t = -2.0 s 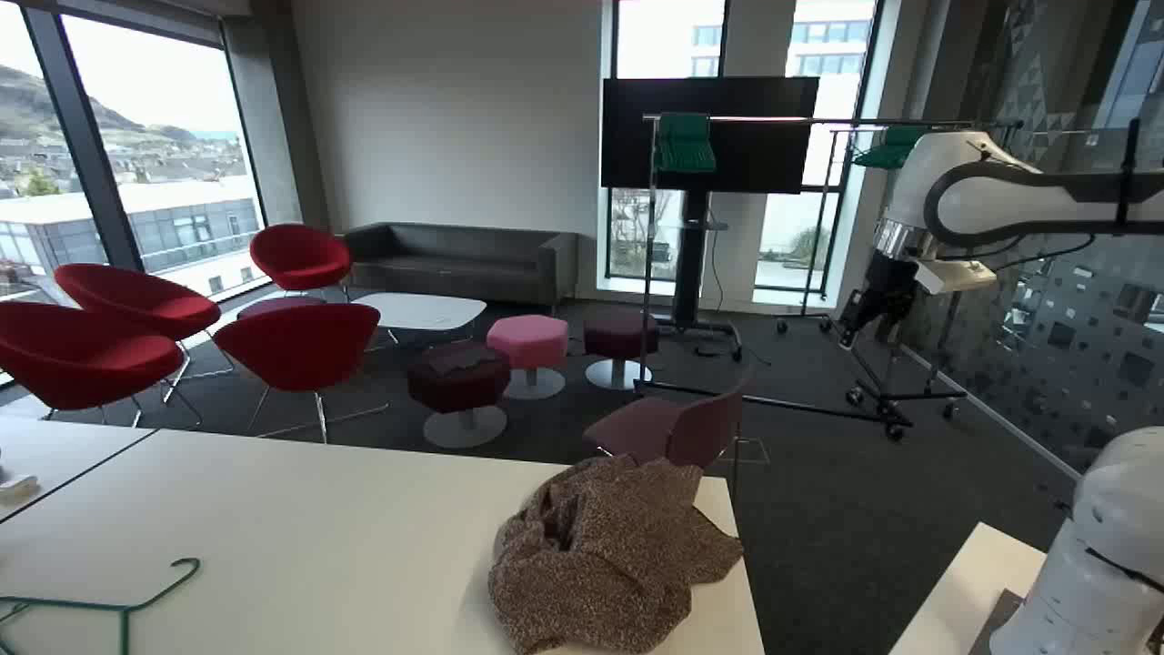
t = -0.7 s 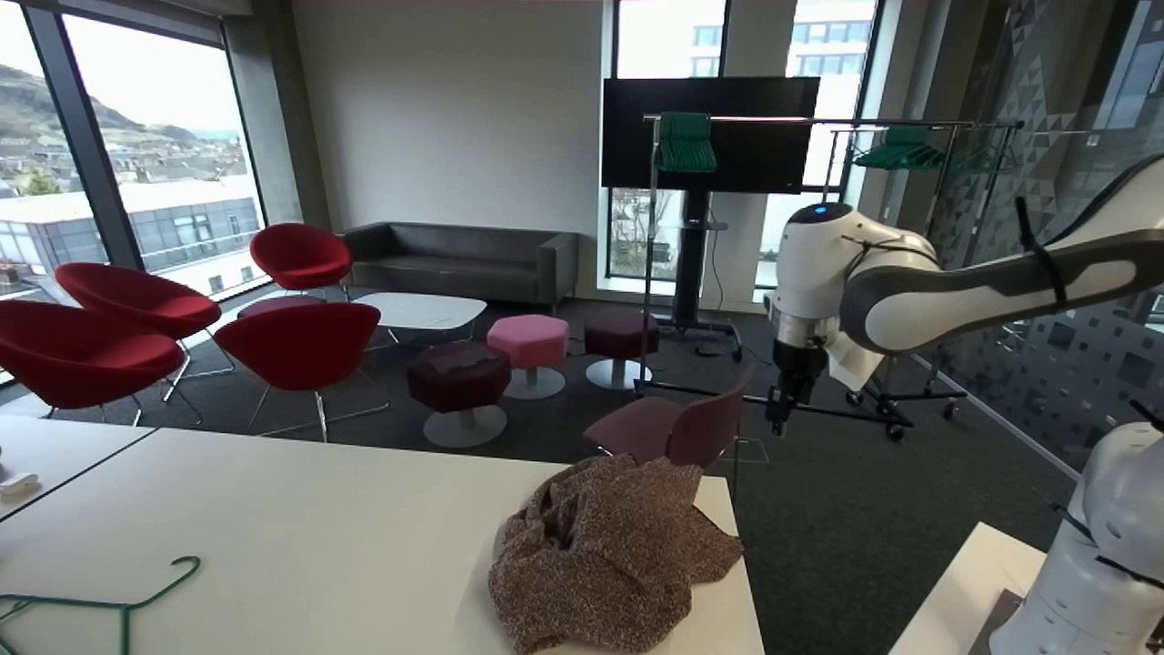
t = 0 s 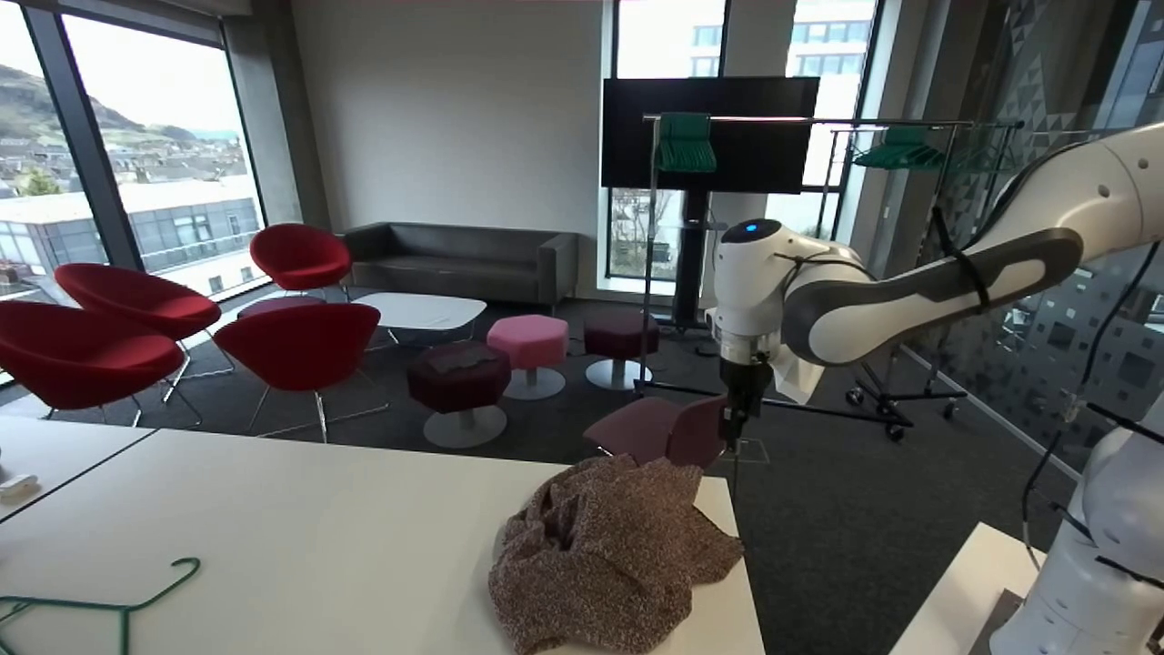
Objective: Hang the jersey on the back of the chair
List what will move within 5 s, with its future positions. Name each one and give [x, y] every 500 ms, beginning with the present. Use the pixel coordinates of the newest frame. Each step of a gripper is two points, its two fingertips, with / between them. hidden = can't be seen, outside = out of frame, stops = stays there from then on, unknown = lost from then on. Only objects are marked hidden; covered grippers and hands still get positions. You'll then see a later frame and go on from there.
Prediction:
gripper: [751, 414]/[731, 448] [727, 451]/[719, 495] [665, 487]/[668, 539] [654, 504]/[659, 559] [650, 535]/[657, 593] [621, 566]/[628, 628] [583, 583]/[587, 647] [578, 599]/outside [598, 583]/[601, 644] [605, 586]/[606, 628] [607, 598]/[607, 610]

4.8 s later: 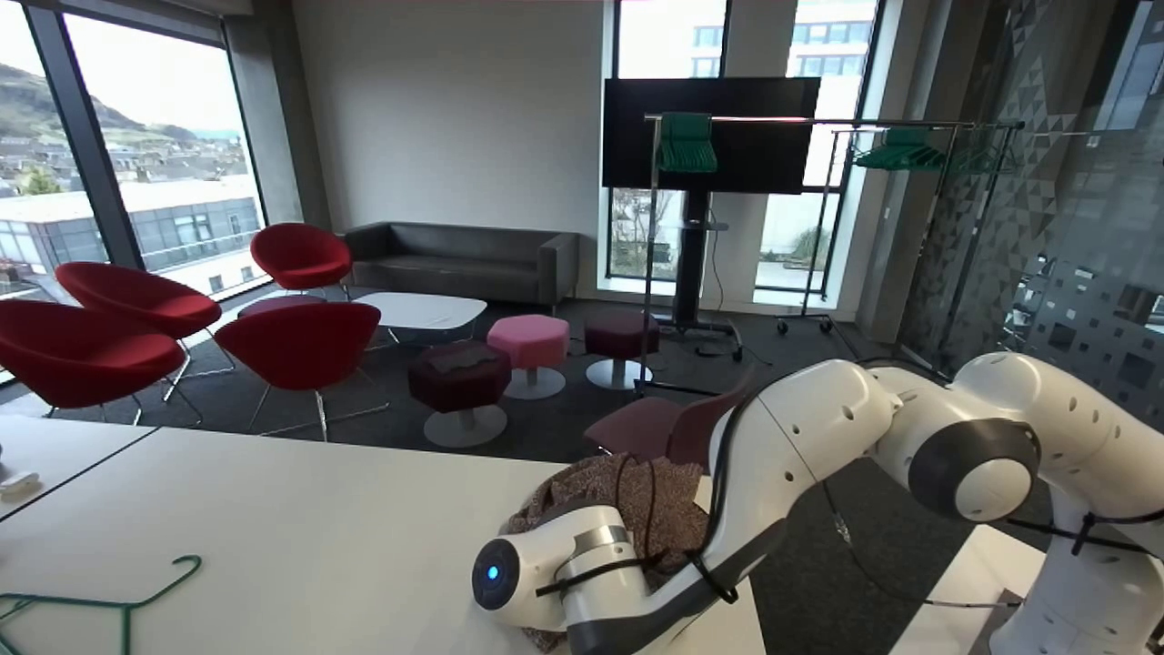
brown knitted jersey: [607, 553] [609, 552] [609, 548] [617, 530] [620, 515] [626, 519] [631, 522] [668, 489] [706, 457] [748, 433] [755, 437]
gripper: [607, 595]/[607, 614] [595, 601]/[595, 609] [535, 556]/[533, 565] [549, 486]/[546, 494] [585, 434]/[582, 441] [644, 435]/[642, 440] [651, 446]/[649, 452] [681, 384]/[678, 388] [769, 350]/[764, 353] [803, 316]/[798, 318] [805, 324]/[800, 326]

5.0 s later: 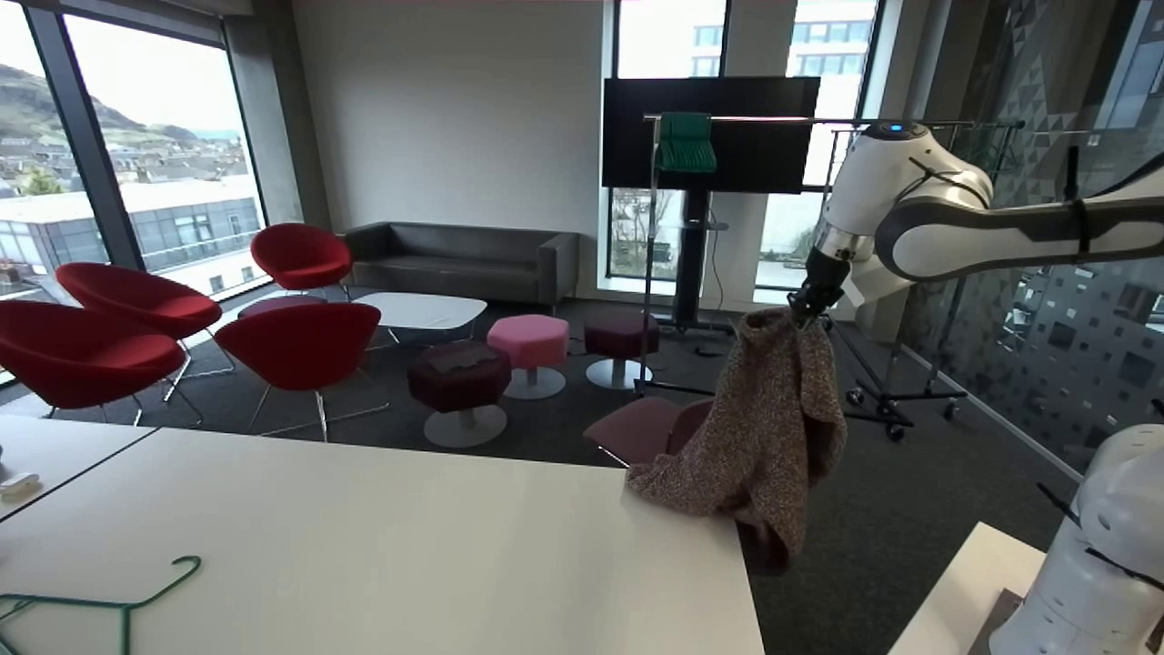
brown knitted jersey: [755, 437] [778, 435] [811, 436] [875, 446] [819, 425] [768, 412] [810, 434] [792, 441] [744, 411] [795, 418] [769, 402]
gripper: [805, 324]/[800, 326] [829, 326]/[823, 327] [867, 309]/[861, 310] [887, 297]/[881, 298] [843, 281]/[837, 282] [819, 286]/[814, 287] [819, 293]/[814, 293] [809, 298]/[803, 299] [797, 296]/[792, 297] [796, 283]/[790, 284] [772, 281]/[767, 282]

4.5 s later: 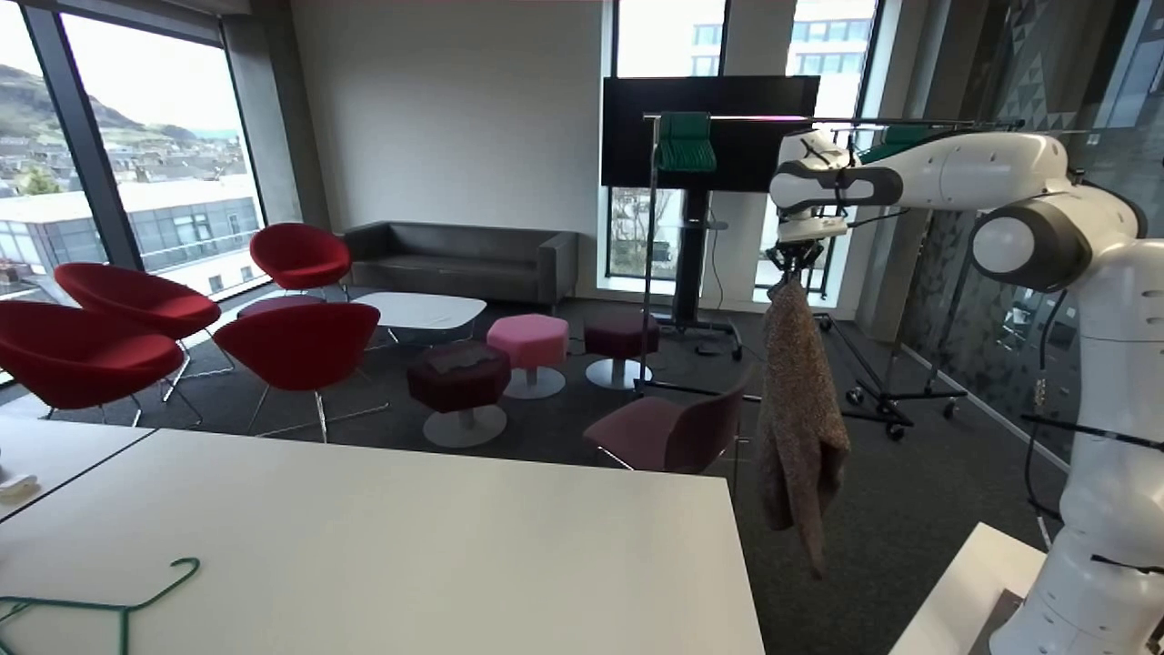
brown knitted jersey: [798, 418] [767, 401] [736, 383] [702, 368] [657, 364] [625, 360] [648, 357] [672, 355] [686, 356] [688, 363] [687, 372]
gripper: [795, 283]/[790, 283] [769, 280]/[764, 281] [740, 259]/[735, 258] [714, 232]/[710, 233] [671, 227]/[666, 227] [669, 209]/[665, 209] [693, 192]/[689, 193] [705, 202]/[700, 203] [709, 222]/[705, 223] [712, 229]/[708, 230] [714, 244]/[710, 244]

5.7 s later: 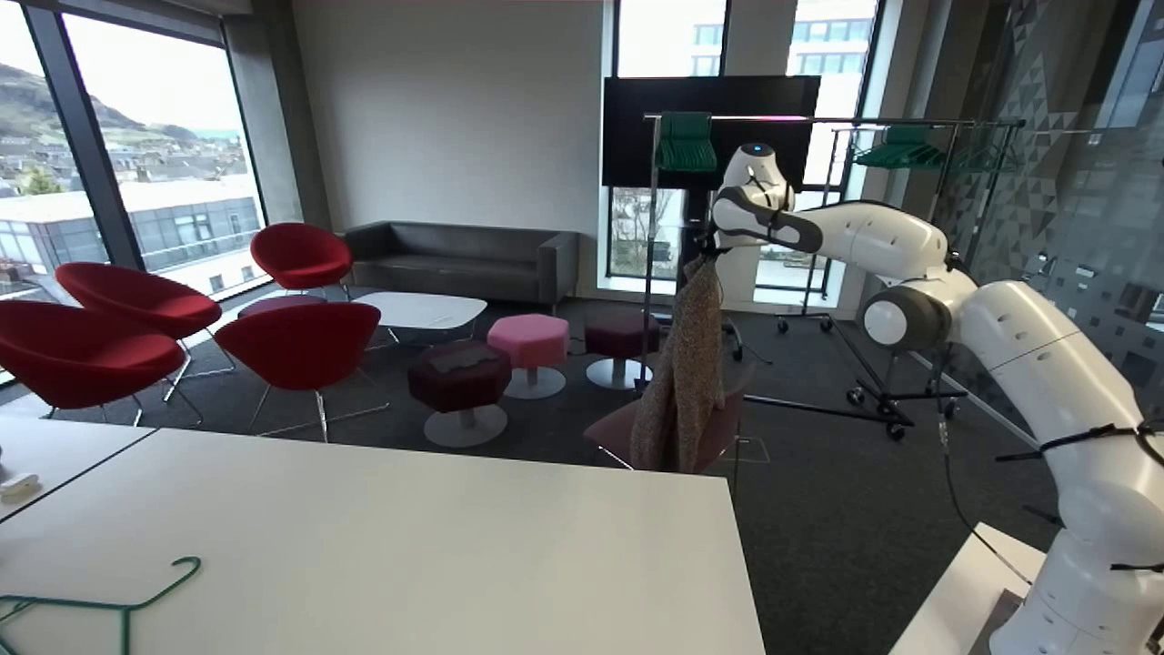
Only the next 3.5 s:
brown knitted jersey: [684, 382] [690, 382] [695, 382] [697, 384] [702, 388] [715, 401] [716, 423] [710, 435]
gripper: [710, 262]/[706, 262] [726, 264]/[722, 264] [733, 267]/[729, 266] [731, 269]/[727, 269] [736, 277]/[733, 278] [769, 295]/[765, 295] [773, 302]/[763, 303] [774, 291]/[749, 292]

